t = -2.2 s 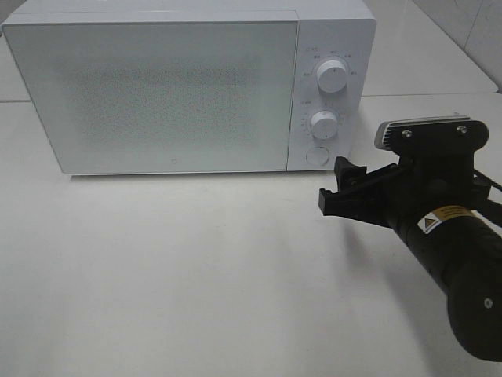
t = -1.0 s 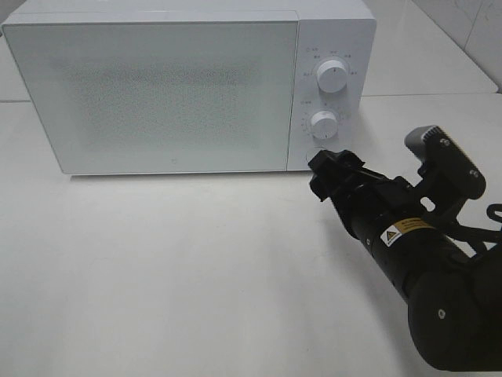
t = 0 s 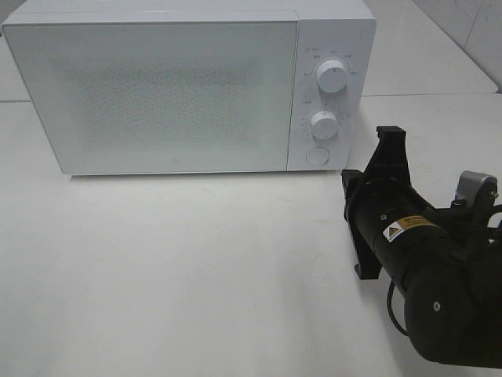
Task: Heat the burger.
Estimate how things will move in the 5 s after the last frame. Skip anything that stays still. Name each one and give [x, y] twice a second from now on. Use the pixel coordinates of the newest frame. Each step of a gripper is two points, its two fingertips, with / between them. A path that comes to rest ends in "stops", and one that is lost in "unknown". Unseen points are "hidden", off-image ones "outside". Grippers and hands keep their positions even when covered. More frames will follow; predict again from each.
white microwave door: [163, 96] [163, 96] [163, 96] [163, 96] [163, 96] [163, 96] [161, 105] [135, 140] [103, 169] [97, 173] [97, 173]
right gripper: [346, 174]/[347, 180] [332, 166]/[333, 173] [322, 161]/[322, 166] [315, 157]/[315, 162] [315, 156]/[315, 161] [315, 155]/[315, 160] [314, 154]/[314, 159] [314, 153]/[314, 159] [314, 152]/[314, 157] [316, 153]/[316, 158] [318, 163]/[319, 168]

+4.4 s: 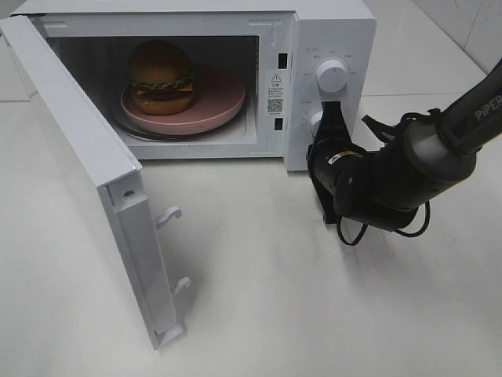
right gripper: [315, 151]/[315, 156] [317, 161]/[318, 166] [319, 170]/[322, 175] [335, 181]/[338, 186] [350, 192]/[355, 197] [366, 203]/[372, 207] [366, 245]/[384, 204] [402, 228]/[375, 177] [367, 238]/[362, 169] [340, 210]/[332, 143] [308, 182]/[297, 116]

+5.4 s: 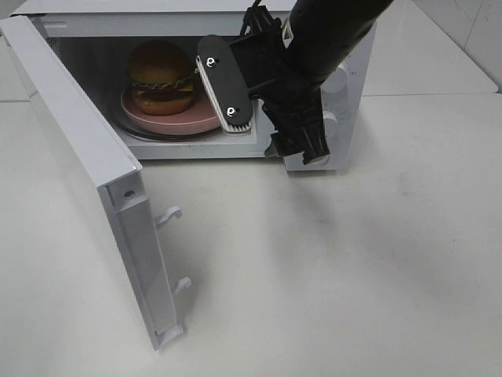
pink plate: [184, 101] [184, 101] [184, 101] [184, 101] [185, 102] [186, 103] [185, 108] [184, 114] [185, 118] [189, 125] [209, 133]
burger: [161, 78] [161, 78] [161, 78] [161, 78] [162, 79] [163, 81] [161, 87] [159, 93] [157, 95] [158, 101] [178, 109]
right gripper: [267, 154]/[256, 94] [242, 152]/[233, 99] [217, 150]/[211, 103] [202, 147]/[198, 109] [201, 140]/[199, 115] [201, 136]/[199, 121] [200, 142]/[198, 128] [199, 148]/[197, 135] [208, 153]/[205, 141] [225, 161]/[221, 149] [254, 173]/[249, 160]

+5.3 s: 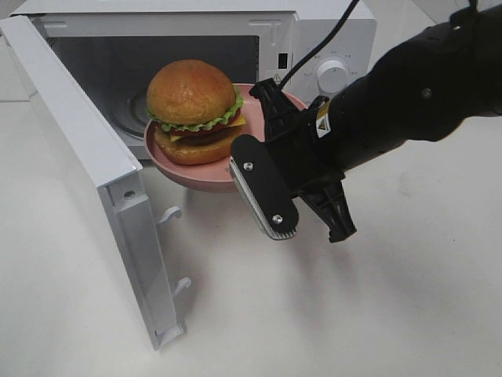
pink plate: [227, 137] [260, 158] [305, 179] [367, 186] [439, 188] [487, 163] hidden hidden hidden hidden hidden
burger: [195, 112] [227, 130] [271, 143] [326, 143] [405, 136] [483, 125] hidden hidden hidden hidden hidden
right gripper: [275, 181]/[270, 168] [309, 210]/[302, 196] [349, 251]/[340, 233] [411, 267]/[402, 247] [473, 267]/[467, 244] outside outside outside outside [494, 279]/[493, 265] [481, 289]/[484, 275]

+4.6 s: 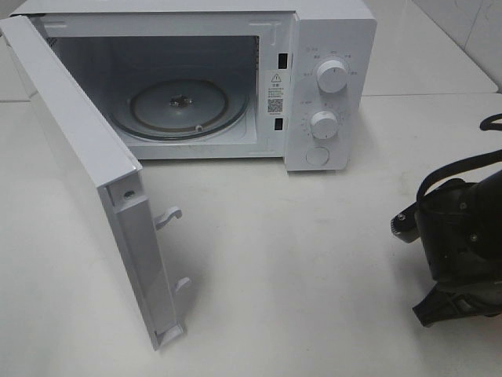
right gripper: [494, 279]/[493, 265] [479, 290]/[483, 274] [468, 294]/[480, 271] [463, 303]/[483, 271] [459, 312]/[486, 271] [480, 302]/[497, 263] outside outside outside outside outside

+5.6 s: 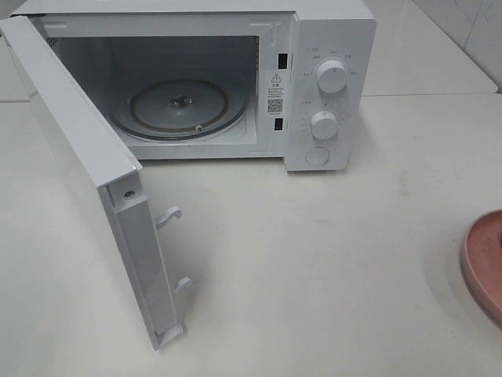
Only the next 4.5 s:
white microwave door: [97, 173] [97, 173] [97, 173] [97, 173] [97, 173] [97, 173] [97, 173] [99, 172] [118, 155] [161, 104]
left gripper: outside outside outside outside outside outside outside outside [54, 107]/[61, 111] [126, 90]/[133, 93]

